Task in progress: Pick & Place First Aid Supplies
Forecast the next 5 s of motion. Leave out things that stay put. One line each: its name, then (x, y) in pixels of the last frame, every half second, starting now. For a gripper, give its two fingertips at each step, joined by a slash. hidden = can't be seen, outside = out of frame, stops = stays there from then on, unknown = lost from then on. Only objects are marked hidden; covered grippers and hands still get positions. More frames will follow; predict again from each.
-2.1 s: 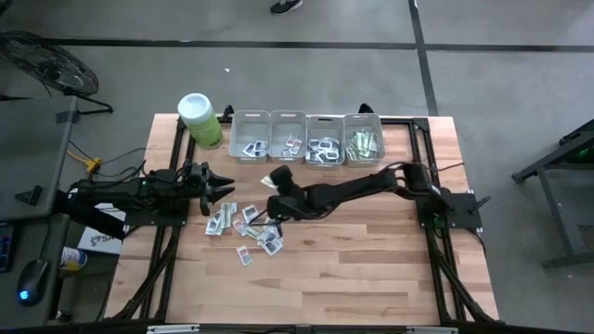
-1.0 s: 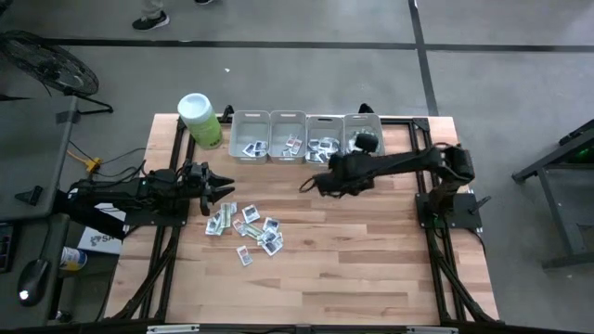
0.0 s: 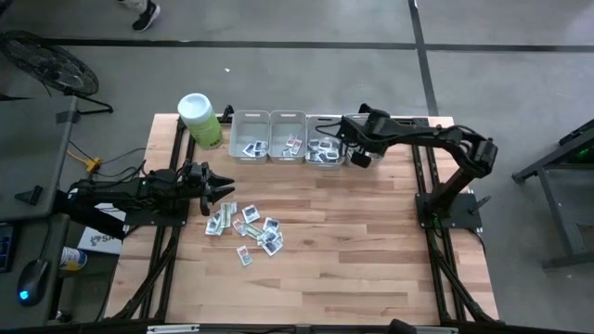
robot's right gripper: (368, 137)/(369, 136) (364, 139)/(367, 131) (326, 157)/(329, 148) (296, 189)/(296, 179) (283, 206)/(284, 198) (280, 218)/(281, 210) (281, 215)/(284, 208) (275, 224)/(279, 218) (272, 224)/(277, 218) stops

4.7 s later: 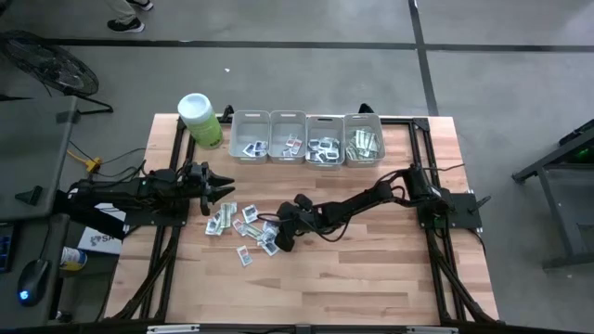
blue and white packet: (270, 227) (269, 227) (262, 221) (255, 198) (255, 178) (257, 159) (258, 148) stops
robot's right gripper: (275, 226)/(278, 219) (275, 227)/(275, 224) (268, 220)/(268, 220) (261, 199)/(261, 199) (257, 156)/(257, 156) (263, 140)/(263, 140) (261, 145)/(261, 145) (259, 144)/(263, 136) (255, 174)/(257, 164) (264, 219)/(262, 210) (265, 245)/(263, 237)

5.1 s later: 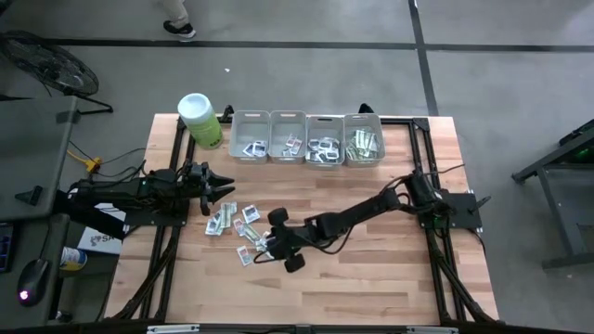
blue and white packet: (266, 239) (266, 239) (266, 239) (266, 239) (266, 239) (266, 240) (265, 240) (264, 240) (263, 240) (258, 204) (253, 168)
robot's right gripper: (268, 247)/(265, 239) (269, 250)/(267, 242) (268, 251)/(266, 243) (269, 250)/(267, 242) (269, 251)/(267, 242) (266, 253)/(264, 247) (265, 249)/(264, 248) (266, 252)/(266, 252) (265, 246)/(265, 246) (257, 221)/(257, 221) (253, 176)/(253, 176)

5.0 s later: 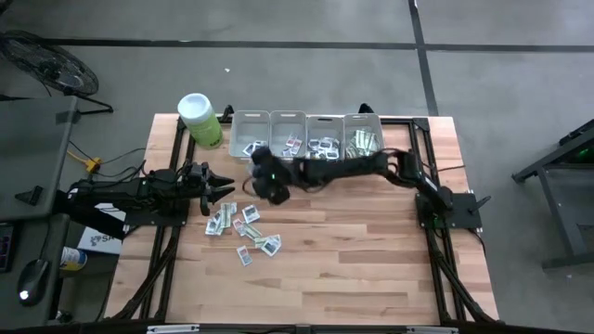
blue and white packet: (253, 168) (250, 145) (252, 141) (256, 148) stops
robot's right gripper: (253, 176)/(253, 176) (250, 150)/(250, 150) (249, 143)/(249, 143) (249, 144)/(251, 139) (250, 151)/(251, 144) (262, 189)/(261, 181) (262, 210)/(259, 202) (261, 219)/(257, 213) (259, 218)/(255, 213) (257, 222)/(253, 217) (256, 218)/(256, 218)

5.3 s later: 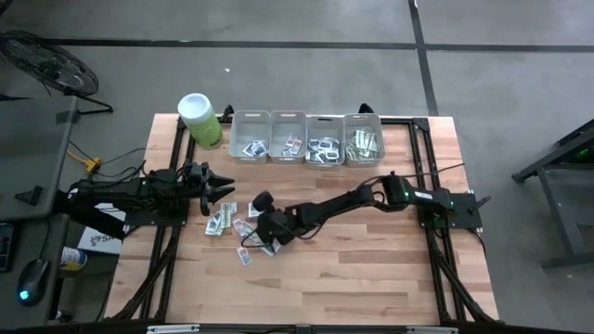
white packet with dark label: (255, 210) (267, 204) (279, 199) hidden hidden hidden (319, 148) stops
robot's right gripper: (260, 216)/(260, 216) (269, 208)/(269, 208) (287, 195)/(287, 195) (319, 170)/(319, 170) (330, 141)/(330, 141) (325, 137)/(325, 137) (326, 141)/(326, 136) (328, 158)/(329, 151) (320, 190)/(321, 183) (342, 200)/(343, 193) (355, 196)/(356, 189)

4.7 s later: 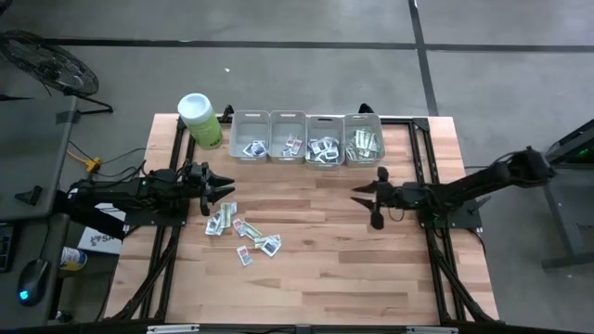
robot's left gripper: (234, 181)/(235, 188) (234, 181)/(235, 188) (234, 181)/(235, 188) (234, 181)/(235, 188) (234, 181)/(235, 188) (234, 181)/(235, 188) (234, 180)/(234, 187) (236, 193)/(240, 199) (223, 202)/(226, 210) (221, 197)/(223, 206) (223, 196)/(225, 204)
robot's right gripper: (349, 198)/(350, 191) (357, 197)/(358, 190) (364, 198)/(363, 191) (369, 202)/(368, 195) stops

